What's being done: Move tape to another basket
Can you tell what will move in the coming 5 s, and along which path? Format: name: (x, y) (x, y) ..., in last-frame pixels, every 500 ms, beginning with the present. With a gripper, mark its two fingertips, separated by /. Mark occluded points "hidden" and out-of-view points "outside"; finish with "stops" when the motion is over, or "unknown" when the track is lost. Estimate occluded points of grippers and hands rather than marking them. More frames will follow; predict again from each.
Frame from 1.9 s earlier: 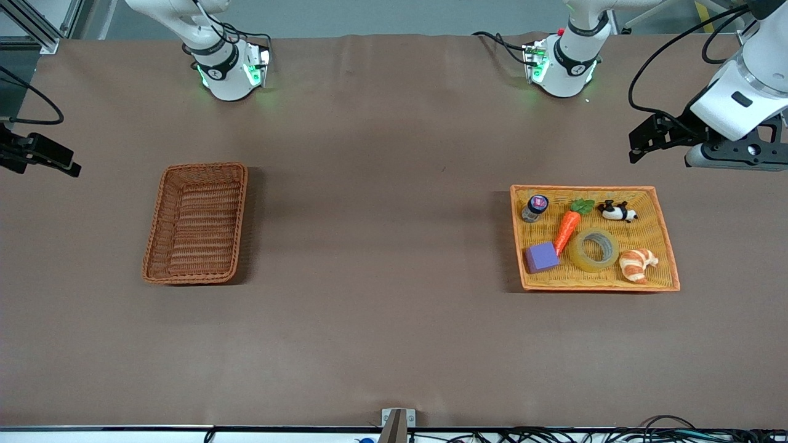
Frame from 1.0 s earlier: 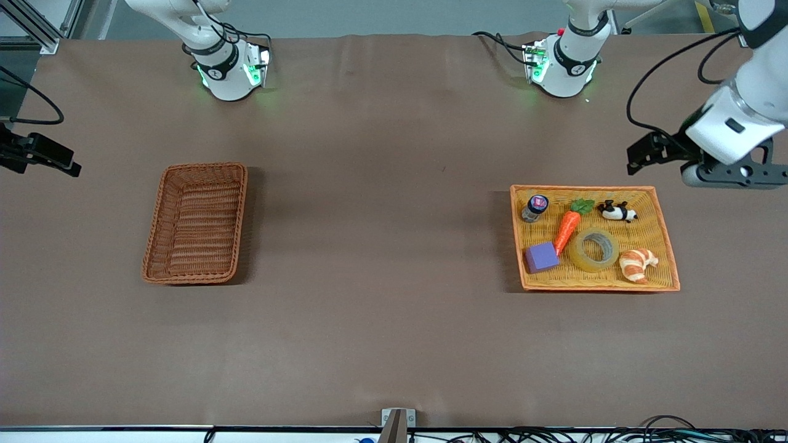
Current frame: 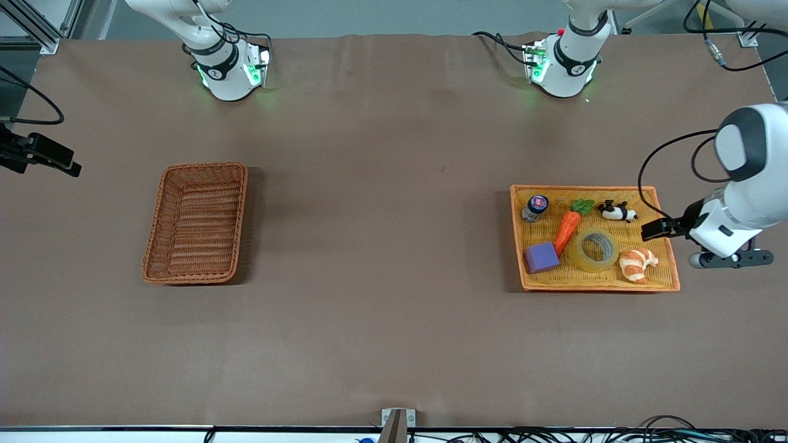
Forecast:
yellow tape roll: (593, 250) (593, 250) (593, 250) (591, 250) (563, 249) (535, 249) (446, 223) (358, 199) (348, 216) (337, 232) (331, 241)
robot's left gripper: (645, 237)/(685, 234) (616, 238)/(650, 236) (599, 247)/(631, 246) (604, 252)/(619, 251) (605, 257)/(613, 257) (561, 248)/(570, 247) (451, 205)/(460, 205) (369, 196)/(377, 196) (345, 218)/(353, 218) (334, 224)/(346, 225) (325, 224)/(357, 226)
robot's right gripper: (27, 169)/(77, 172) (27, 169)/(77, 172) (28, 169)/(78, 172) (28, 169)/(78, 172) (28, 169)/(78, 172) (28, 169)/(78, 172) (24, 169)/(74, 172) (19, 169)/(69, 173) (14, 175)/(65, 180) (44, 191)/(95, 191) (119, 223)/(165, 219)

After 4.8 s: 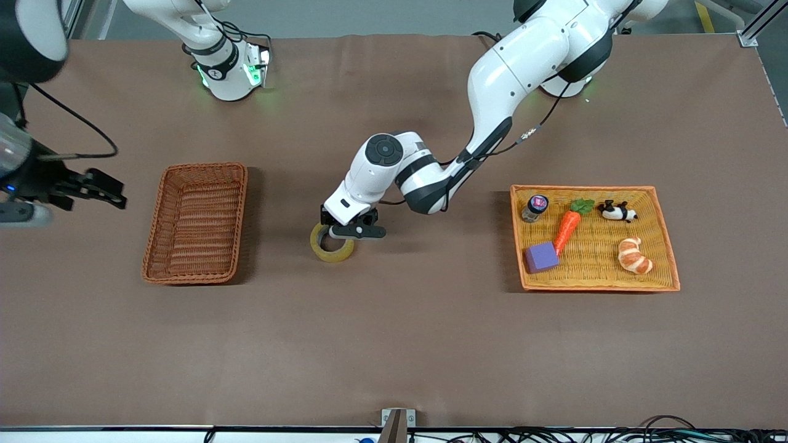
yellow tape roll: (331, 241) (331, 241) (331, 241) (331, 241) (331, 241) (329, 246) (324, 256) (324, 256) (324, 255) (315, 250) (260, 245)
robot's left gripper: (328, 226)/(349, 228) (344, 212)/(380, 214) (418, 209)/(457, 213) (527, 199)/(572, 198) (587, 188)/(636, 189) (624, 173)/(676, 173) (640, 159)/(692, 161) (639, 169)/(688, 171) (637, 182)/(686, 183) stops
robot's right gripper: (73, 206)/(122, 204) (187, 225)/(231, 222) (279, 225)/(316, 221) (301, 229)/(334, 224) (308, 232)/(339, 227) (307, 234)/(339, 229) (290, 247)/(322, 244) (291, 249)/(323, 246) (299, 252)/(320, 250) (301, 252)/(309, 251) (236, 250)/(244, 251)

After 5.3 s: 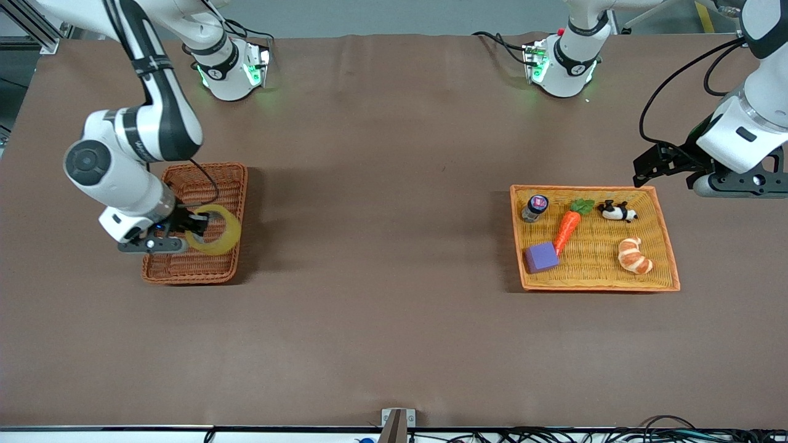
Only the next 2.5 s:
yellow tape roll: (213, 229) (195, 218) (202, 221) stops
robot's right gripper: (192, 233)/(201, 233) (174, 222)/(182, 221) (182, 224)/(191, 223) (154, 230)/(188, 227) (96, 195)/(139, 195) (42, 166)/(93, 167)

